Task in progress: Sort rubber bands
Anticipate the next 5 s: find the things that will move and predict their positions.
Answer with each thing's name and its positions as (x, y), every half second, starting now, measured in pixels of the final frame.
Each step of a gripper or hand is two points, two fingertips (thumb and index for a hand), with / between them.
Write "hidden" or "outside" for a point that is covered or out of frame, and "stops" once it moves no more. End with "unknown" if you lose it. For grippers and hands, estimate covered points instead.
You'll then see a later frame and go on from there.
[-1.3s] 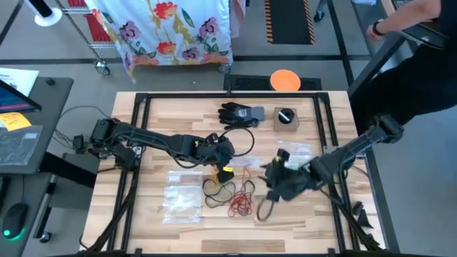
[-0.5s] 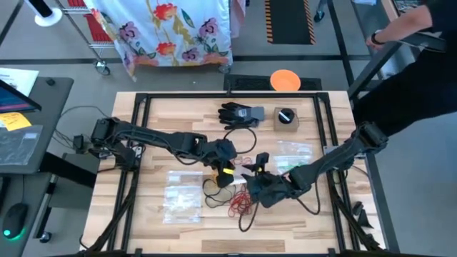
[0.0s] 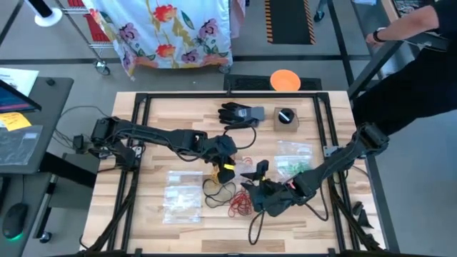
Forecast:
clear zip bag: (243, 170) (240, 170) (237, 170) (234, 171) (235, 170) (237, 168) (231, 153) (211, 133) (211, 134) (198, 134) (205, 139)
robot's left gripper: (235, 164)/(235, 164) (237, 171)/(237, 171) (241, 167)/(241, 167) (242, 171)/(242, 171) (241, 172)/(241, 172) (241, 170)/(241, 170) (224, 148)/(224, 148) (198, 137)/(198, 137) (200, 137)/(200, 137) (188, 137)/(188, 137) (193, 142)/(193, 142)
robot's right gripper: (241, 182)/(242, 174) (245, 177)/(245, 169) (246, 174)/(246, 174) (236, 184)/(236, 184) (238, 185)/(238, 184) (244, 185)/(244, 173) (266, 177)/(267, 165) (250, 176)/(253, 166) (237, 171)/(240, 161) (238, 173)/(240, 163) (230, 172)/(232, 161)

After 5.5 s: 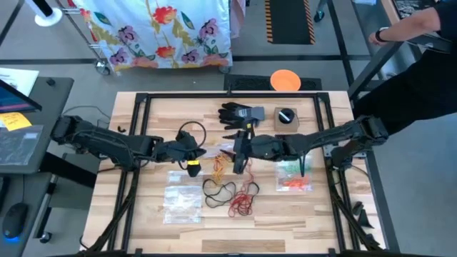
clear zip bag: (216, 150) (222, 149) (224, 148) (224, 147) (224, 146) (224, 145) (224, 145) (228, 145) (240, 149) (251, 153) (255, 154)
robot's left gripper: (206, 152)/(206, 152) (214, 152)/(214, 152) (215, 153)/(215, 153) (214, 152)/(214, 152) (214, 152)/(214, 152) (213, 140)/(216, 146) (217, 144)/(220, 153) (215, 138)/(219, 150) (206, 144)/(209, 156) (206, 151)/(210, 163) (207, 151)/(212, 160)
robot's right gripper: (220, 150)/(223, 138) (220, 153)/(222, 142) (228, 148)/(228, 145) (231, 145)/(231, 145) (232, 144)/(233, 144) (226, 146)/(226, 146) (223, 147)/(223, 147) (236, 145)/(236, 145) (266, 146)/(266, 146) (270, 153)/(270, 153) (267, 152)/(267, 152)

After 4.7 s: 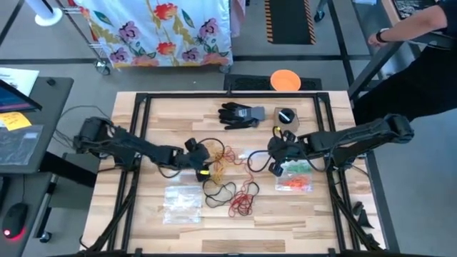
clear zip bag: (256, 155) (254, 153) (253, 152) (249, 151) (243, 151) (239, 151) (239, 153) stops
yellow rubber band: (214, 149) (220, 150) (226, 150) (232, 149) (238, 146) (243, 144) (248, 158) (247, 164) stops
robot's left gripper: (208, 152)/(212, 162) (209, 156)/(212, 161) (226, 156)/(226, 156) (239, 147)/(239, 147) (246, 138)/(246, 138) (243, 139)/(243, 139) (250, 151)/(250, 151) (249, 157)/(249, 157) (246, 158)/(246, 158) (246, 148)/(246, 148) (239, 140)/(242, 147)
robot's right gripper: (268, 154)/(268, 154) (267, 152)/(268, 152) (267, 152)/(267, 152) (259, 150)/(259, 149) (252, 157)/(252, 157) (248, 156)/(248, 156) (247, 156)/(247, 156) (247, 156)/(247, 156) (247, 156)/(247, 156) (247, 156)/(247, 156) (250, 153)/(250, 153)

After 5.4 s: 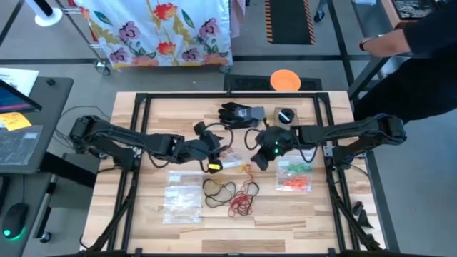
clear zip bag: (236, 157) (237, 157) (237, 156) (241, 152) (250, 142) (251, 141) (251, 141) (246, 144) (240, 147) (235, 150) (236, 149)
human hand: (362, 46)/(366, 51) (359, 44)/(363, 50) (355, 42)/(360, 48) (353, 41)/(357, 47) (352, 40)/(356, 46) (352, 40)/(357, 47) (353, 41)/(357, 47) (355, 41)/(358, 47) (359, 42)/(358, 47) (363, 43)/(361, 47) (372, 45)/(369, 49)
robot's left gripper: (225, 139)/(228, 145) (221, 141)/(223, 148) (221, 142)/(223, 148) (220, 144)/(222, 151) (212, 147)/(213, 153) (212, 152)/(213, 158) (209, 152)/(209, 154) (210, 157)/(210, 157) (229, 141)/(229, 141) (237, 135)/(237, 135) (244, 137)/(244, 137)
robot's right gripper: (251, 158)/(251, 158) (251, 155)/(251, 155) (253, 151)/(254, 151) (254, 155)/(255, 154) (260, 143)/(260, 143) (262, 144)/(263, 143) (262, 144)/(262, 144) (262, 148)/(262, 148) (256, 154)/(256, 154) (251, 152)/(251, 152) (251, 151)/(251, 151)

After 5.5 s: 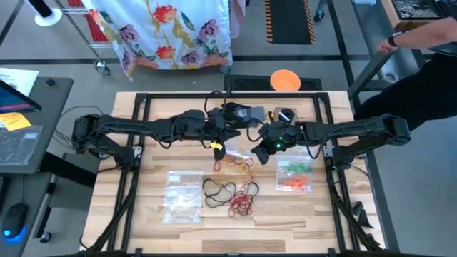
clear zip bag: (237, 148) (237, 148) (237, 148) (237, 148) (237, 148) (244, 149) (271, 146) (289, 144) (293, 145) (295, 145) (287, 148)
robot's left gripper: (241, 133)/(241, 133) (240, 132)/(240, 132) (239, 136)/(239, 136) (239, 141)/(239, 142) (235, 133)/(237, 139) (223, 140)/(224, 145) (216, 160)/(216, 166) (214, 146)/(215, 151) (217, 146)/(217, 152) (219, 153)/(219, 153) (233, 143)/(233, 143)
robot's right gripper: (251, 151)/(251, 151) (251, 151)/(251, 151) (250, 150)/(250, 150) (250, 150)/(250, 150) (251, 151)/(251, 151) (251, 151)/(251, 151) (253, 141)/(253, 141) (255, 138)/(255, 138) (257, 140)/(257, 140) (257, 141)/(257, 141) (250, 148)/(250, 148)

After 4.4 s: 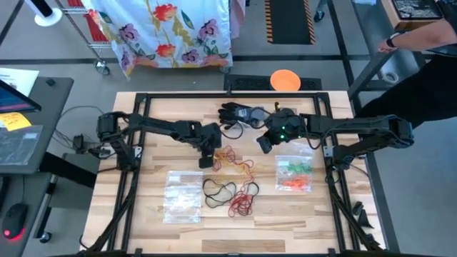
clear zip bag: (296, 145) (291, 147) (253, 149) (240, 149) (238, 148) stops
robot's left gripper: (212, 153)/(212, 153) (231, 145)/(231, 145) (233, 135)/(233, 135) (238, 135)/(238, 135) (242, 135)/(242, 135) (242, 126)/(242, 126) (243, 132)/(243, 132) (243, 136)/(243, 136) (241, 140)/(241, 140) (240, 131)/(240, 131) (238, 125)/(238, 125)
robot's right gripper: (257, 140)/(257, 140) (253, 147)/(253, 147) (250, 152)/(250, 152) stops

